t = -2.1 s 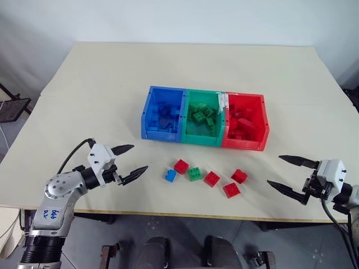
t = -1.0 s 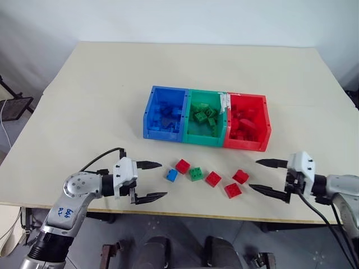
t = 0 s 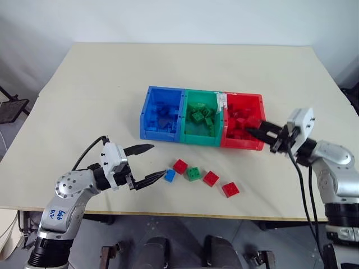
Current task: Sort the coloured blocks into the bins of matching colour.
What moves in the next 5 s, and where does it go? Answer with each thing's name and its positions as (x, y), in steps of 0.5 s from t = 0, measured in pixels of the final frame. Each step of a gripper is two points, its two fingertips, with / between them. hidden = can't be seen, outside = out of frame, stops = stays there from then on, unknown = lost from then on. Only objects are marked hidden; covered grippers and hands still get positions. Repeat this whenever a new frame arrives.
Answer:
red block: (253, 123) (242, 114) (238, 114) (237, 114) (240, 114) (239, 114) (238, 113) (236, 113) (238, 114) stops
red block: (230, 189) (232, 191) (230, 190) (229, 189) (233, 179) (239, 145) (242, 121) (239, 123) (242, 123) stops
red block: (210, 178) (213, 179) (211, 179) (210, 178) (212, 179) (211, 179) (211, 179) (210, 177) (213, 175) (222, 161) (252, 103)
left gripper: (154, 146)/(167, 171) (151, 148)/(164, 172) (160, 155)/(169, 180) (160, 162)/(166, 190) (148, 163)/(155, 190) (148, 159)/(158, 185) (154, 156)/(163, 182) (158, 157)/(165, 184) (151, 160)/(158, 187) (147, 161)/(156, 187) (158, 149)/(168, 175)
right gripper: (258, 122)/(246, 129) (252, 102)/(238, 115) (271, 142)/(262, 166) (257, 171)/(258, 196) (232, 171)/(235, 190) (243, 135)/(235, 148) (267, 118)/(254, 136) (275, 146)/(266, 166) (242, 158)/(235, 173) (223, 155)/(215, 166) (257, 98)/(243, 106)

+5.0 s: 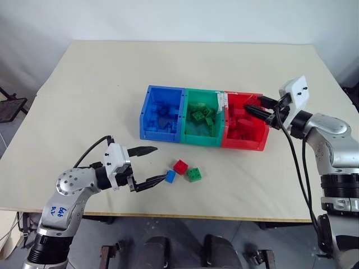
red block: (252, 103) (253, 116) (245, 115) (247, 116) (246, 115) hidden hidden hidden (248, 116) (250, 116) (252, 117)
green block: (194, 175) (196, 175) (191, 174) (193, 175) (193, 163) (199, 121) (199, 129) (200, 129) (201, 129) (202, 129) (205, 129)
red block: (180, 167) (182, 168) (177, 167) (179, 167) (178, 168) (177, 168) (177, 168) (178, 167) (179, 167) (185, 163) (199, 155)
left gripper: (158, 149)/(168, 175) (147, 151)/(157, 177) (130, 155)/(141, 179) (121, 163)/(134, 186) (121, 159)/(135, 182) (123, 150)/(138, 172) (122, 149)/(137, 170) (146, 151)/(160, 171) (169, 154)/(183, 172) (183, 155)/(194, 171) (194, 150)/(202, 162)
right gripper: (257, 98)/(243, 106) (264, 118)/(253, 141) (248, 145)/(245, 171) (199, 166)/(201, 189) (192, 156)/(190, 171) (204, 110)/(195, 124) (208, 100)/(196, 119) (224, 124)/(216, 148) (241, 148)/(236, 176) (250, 157)/(243, 185) (256, 153)/(245, 179)

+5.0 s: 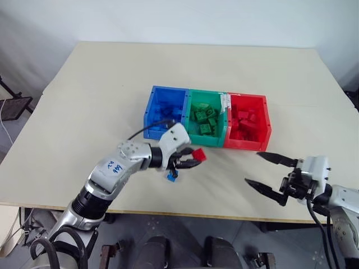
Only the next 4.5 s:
red block: (199, 155) (245, 107) (247, 123) (247, 135) (250, 137) (248, 136) (247, 136) (248, 136) (251, 137) (247, 136)
blue block: (172, 176) (174, 175) (171, 176) (170, 176) (173, 176) (171, 176) (170, 173) (168, 157) (166, 120) (164, 115)
left gripper: (194, 150)/(202, 162) (242, 101)/(250, 115) (210, 114)/(218, 134) (166, 127)/(174, 154) (132, 149)/(141, 175) (169, 166)/(169, 194) (177, 162)/(175, 184) (171, 151)/(173, 163) (167, 108)/(177, 120) (129, 119)/(143, 139)
right gripper: (256, 153)/(245, 179) (286, 140)/(263, 159) (272, 138)/(251, 159) (253, 138)/(238, 163) (234, 150)/(230, 179) (239, 164)/(238, 194) (241, 165)/(238, 194) (243, 154)/(236, 180) (251, 136)/(236, 159) (250, 143)/(237, 166)

